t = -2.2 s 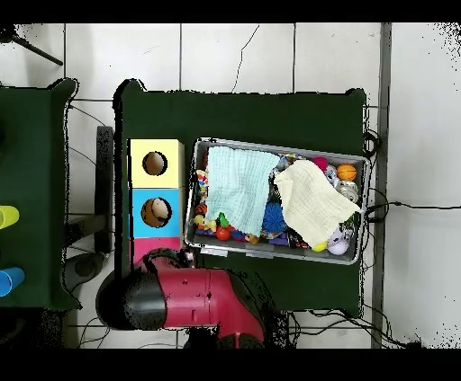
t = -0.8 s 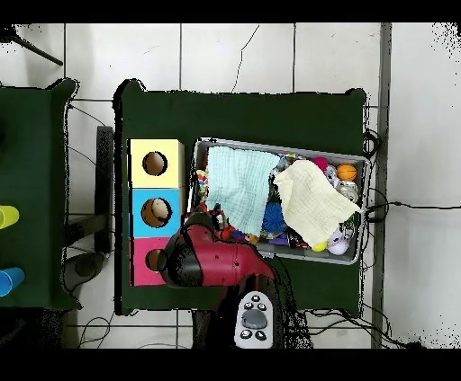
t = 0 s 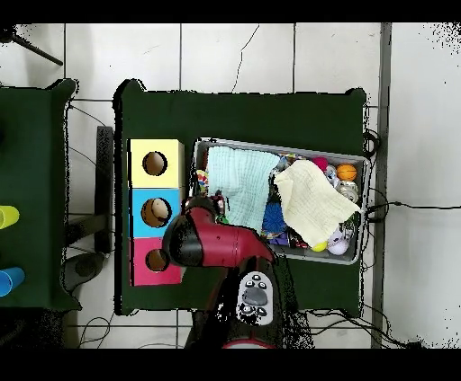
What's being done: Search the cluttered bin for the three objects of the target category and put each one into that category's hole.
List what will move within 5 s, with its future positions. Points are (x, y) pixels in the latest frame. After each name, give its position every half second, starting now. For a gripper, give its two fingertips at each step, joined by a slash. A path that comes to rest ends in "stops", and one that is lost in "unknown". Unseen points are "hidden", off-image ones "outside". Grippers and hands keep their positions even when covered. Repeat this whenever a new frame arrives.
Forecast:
gripper: (205, 188)/(219, 187) (195, 170)/(209, 168) (198, 163)/(211, 162) (201, 162)/(215, 166) (207, 161)/(219, 169) (217, 166)/(229, 175) (228, 172)/(239, 181) (234, 176)/(245, 185) (236, 180)/(243, 186) (238, 182)/(238, 182) (243, 185)/(243, 185)

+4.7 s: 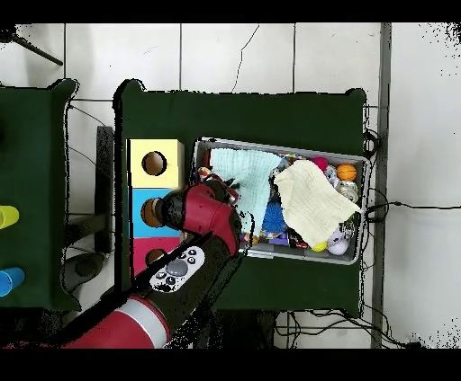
light blue cloth: (242, 187) (247, 188) (266, 184) (285, 176) (283, 172) (266, 175) (253, 178) (251, 181) (250, 183) stops
multicolored patterned cloth: (217, 181) hidden (253, 180) (268, 175) (264, 175) (246, 179) (234, 182) hidden hidden hidden (230, 185)
gripper: (239, 182)/(239, 182) (247, 187)/(247, 187) (268, 182)/(268, 182) (297, 178)/(297, 178) (290, 176)/(290, 176) (269, 179)/(273, 182) (241, 180)/(254, 186) (238, 179)/(252, 185) (246, 166)/(260, 173) (240, 166)/(254, 173) (208, 173)/(221, 180)

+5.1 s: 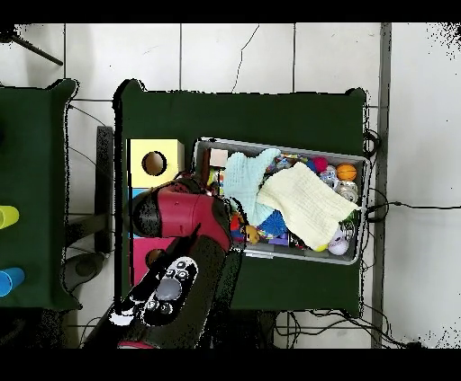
multicolored patterned cloth: (230, 185) (232, 185) (241, 185) (241, 185) (238, 185) stops
gripper: (205, 174)/(218, 181) (216, 175)/(228, 182) (235, 171)/(246, 179) (241, 173)/(251, 180) (231, 177)/(241, 185) (220, 179)/(231, 188) (222, 187)/(233, 195) (219, 195)/(230, 201) (219, 195)/(230, 201) (223, 190)/(235, 197) (231, 183)/(243, 190)

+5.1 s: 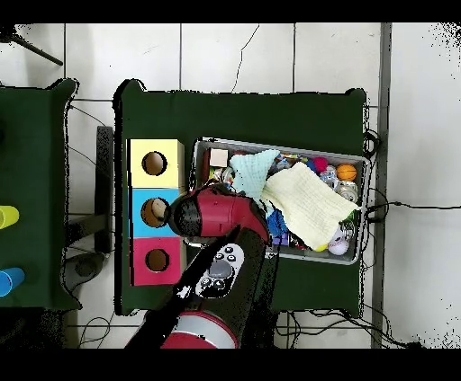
gripper: (232, 184)/(244, 191) (227, 181)/(240, 188) (222, 181)/(235, 188) (215, 182)/(228, 189) (210, 183)/(222, 189) (214, 186)/(226, 192) (218, 185)/(229, 191) (219, 182)/(231, 188) (221, 181)/(234, 187) (229, 186)/(241, 191) (234, 185)/(244, 189)

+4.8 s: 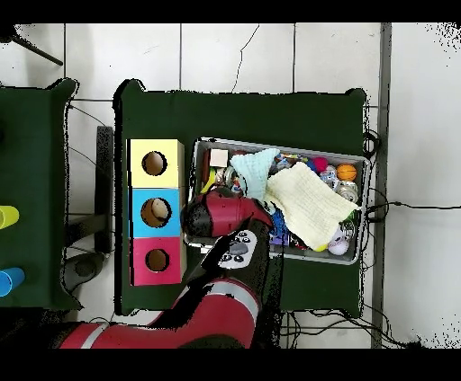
light blue cloth: (255, 182) (255, 182) (255, 183) (253, 186) (246, 182) (236, 176) (236, 178) (235, 180) stops
multicolored patterned cloth: (241, 190) (241, 190) (241, 190) hidden (223, 189) hidden hidden hidden hidden (150, 188) (156, 180)
gripper: (231, 186)/(243, 191) (239, 187)/(240, 187) (240, 192)/(240, 192) (234, 201)/(234, 201) (227, 189)/(227, 189) (196, 173)/(196, 173) (185, 170)/(185, 170) (165, 173)/(165, 173) (138, 179)/(138, 179) (136, 186)/(136, 186) (151, 178)/(151, 178)

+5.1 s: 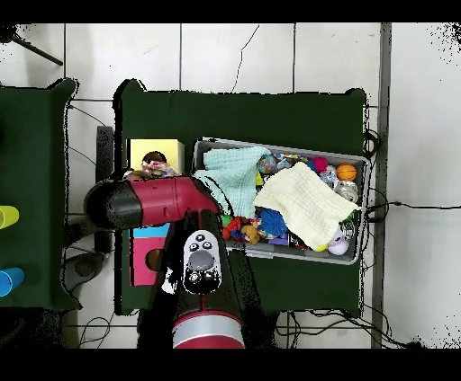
multicolored patterned cloth: (158, 178) (166, 165) (170, 158) (167, 156) (161, 156) (158, 155) hidden hidden (155, 166) stops
gripper: (152, 175)/(152, 175) (157, 160)/(157, 160) (164, 153)/(164, 153) (163, 153)/(163, 153) (163, 154)/(163, 154) (163, 154)/(163, 154) (162, 163)/(162, 163) (160, 168)/(160, 168) (163, 165)/(163, 165) (164, 159)/(164, 159) (164, 159)/(164, 159)

